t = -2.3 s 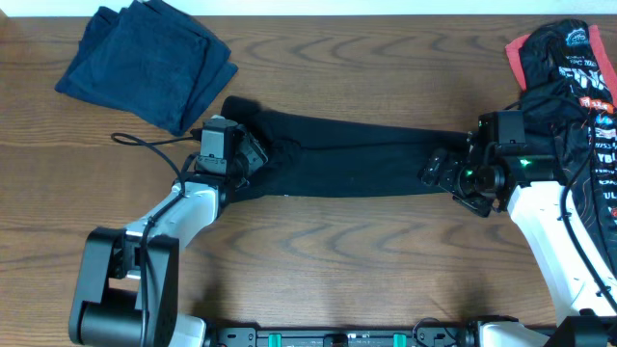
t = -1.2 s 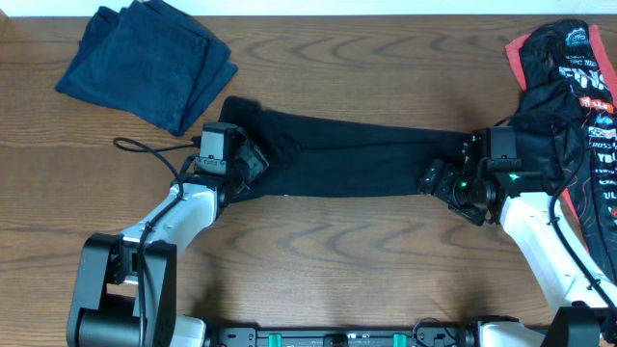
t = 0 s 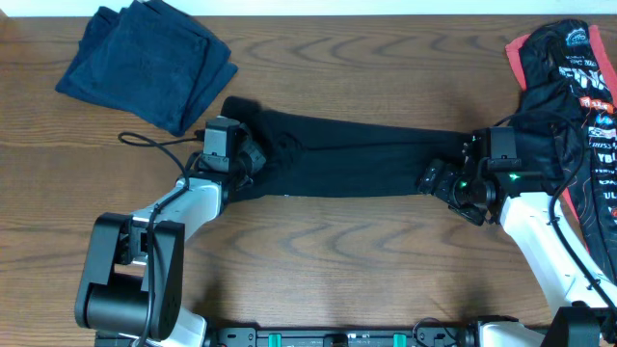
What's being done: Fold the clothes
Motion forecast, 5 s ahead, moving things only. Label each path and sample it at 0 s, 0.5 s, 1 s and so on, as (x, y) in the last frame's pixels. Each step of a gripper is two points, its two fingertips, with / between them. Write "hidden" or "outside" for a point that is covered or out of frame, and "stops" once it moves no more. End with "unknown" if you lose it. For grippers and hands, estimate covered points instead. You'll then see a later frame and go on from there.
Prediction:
plain black shirt: (333, 157) (333, 157) (333, 157) (333, 157) (333, 157) (333, 157) (334, 157) (328, 164) (335, 170) stops
robot's left gripper: (260, 146)/(264, 142) (262, 128)/(264, 126) (260, 121)/(261, 120) (240, 129)/(273, 109) (239, 154)/(268, 139) (257, 171)/(266, 167) (249, 168)/(258, 163) (225, 176)/(231, 171) (191, 172)/(208, 159) (178, 193)/(214, 165) (180, 200)/(215, 173)
robot's right gripper: (419, 182)/(455, 204) (419, 182)/(455, 204) (419, 182)/(455, 204) (419, 182)/(455, 204) (430, 184)/(449, 196) (437, 182)/(437, 183) (455, 187)/(455, 188) (451, 188)/(454, 190) (459, 178)/(473, 189) (505, 157)/(541, 190) (520, 161)/(551, 191)

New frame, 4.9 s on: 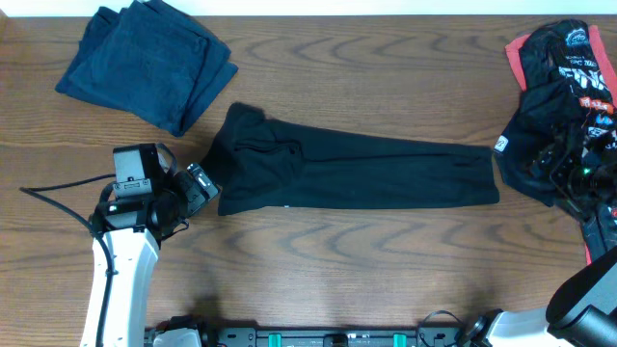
plain black shirt: (336, 170) (336, 170) (336, 170) (336, 170) (336, 170) (336, 170) (336, 170) (336, 170) (337, 170) (341, 170) (356, 172)
robot's right gripper: (524, 166)/(555, 199) (493, 159)/(522, 183) (477, 158)/(503, 178) (484, 139)/(513, 158) (527, 163)/(562, 192) (563, 138)/(598, 172) (491, 138)/(528, 159) (468, 163)/(500, 176) (465, 170)/(484, 177) (481, 180)/(481, 180) (510, 190)/(510, 190)

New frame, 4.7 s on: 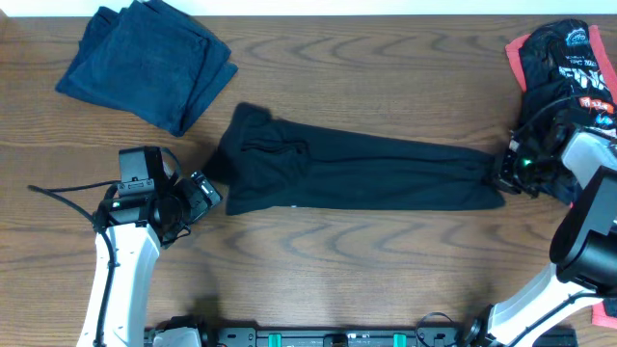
plain black shirt: (342, 171) (365, 173) (356, 171) (348, 171) (347, 171) (347, 171) (348, 171) (350, 174) (350, 174) (350, 174) (359, 176)
robot's right gripper: (488, 182)/(488, 182) (515, 184)/(515, 184) (468, 155)/(468, 155) (429, 156)/(441, 159) (426, 162)/(459, 171) (419, 156)/(428, 158) (401, 184)/(411, 188) (415, 167)/(431, 175) (454, 181)/(480, 195) (439, 192)/(461, 206) (450, 201)/(450, 201)

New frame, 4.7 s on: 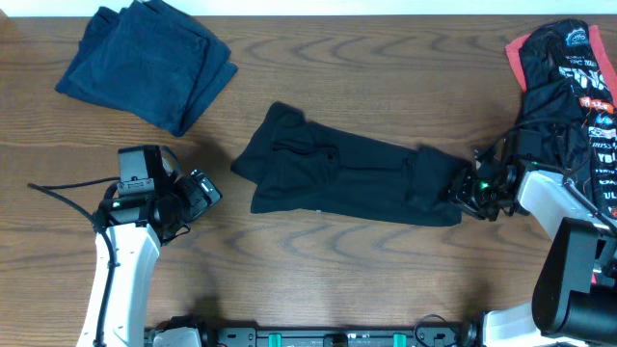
plain black shirt: (350, 174) (364, 177) (367, 179) (357, 177) (357, 178) (365, 179) (366, 182) (364, 183) (359, 182) (352, 177) (353, 177)
robot's right gripper: (442, 195)/(454, 203) (466, 208)/(466, 208) (472, 185)/(472, 185) (421, 174)/(422, 174) (418, 180)/(418, 180) (457, 191)/(458, 191) (465, 196)/(465, 196) (461, 199)/(461, 199) (443, 212)/(444, 212) (421, 201)/(429, 200) (436, 200)/(436, 200)

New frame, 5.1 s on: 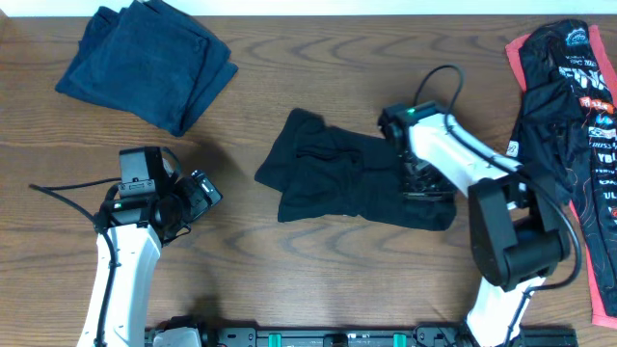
plain black shirt: (353, 177) (361, 181) (365, 184) (353, 183) (350, 182) (353, 182) (354, 183) (354, 183) (354, 182) (361, 181) (366, 179)
robot's right gripper: (444, 200)/(444, 200) (476, 205)/(476, 205) (466, 200)/(466, 200) (395, 194)/(415, 193) (353, 196)/(397, 191) (415, 170)/(415, 170) (385, 221)/(385, 221) (405, 171)/(406, 171) (386, 178)/(386, 178) (416, 170)/(416, 170) (404, 172)/(404, 172)

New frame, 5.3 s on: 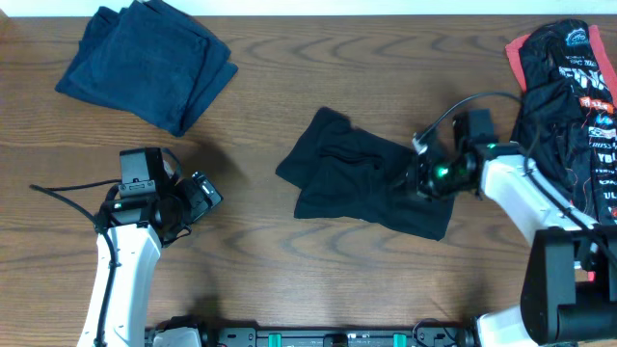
plain black shirt: (366, 179) (372, 180) (376, 181) (376, 181) (376, 181) (376, 181) (376, 181) (376, 181) (378, 182) (383, 183) (374, 182)
robot's left gripper: (183, 210)/(219, 183) (183, 211)/(219, 184) (215, 182)/(251, 168) (268, 145)/(303, 142) (283, 145)/(315, 145) (304, 154)/(336, 160) (313, 143)/(343, 146) (312, 147)/(344, 147) (312, 155)/(338, 156) (321, 161)/(323, 160) (292, 151)/(292, 150)
robot's right gripper: (389, 190)/(390, 191) (404, 215)/(405, 216) (413, 175)/(447, 188) (419, 177)/(458, 190) (419, 177)/(458, 190) (419, 177)/(458, 190) stops

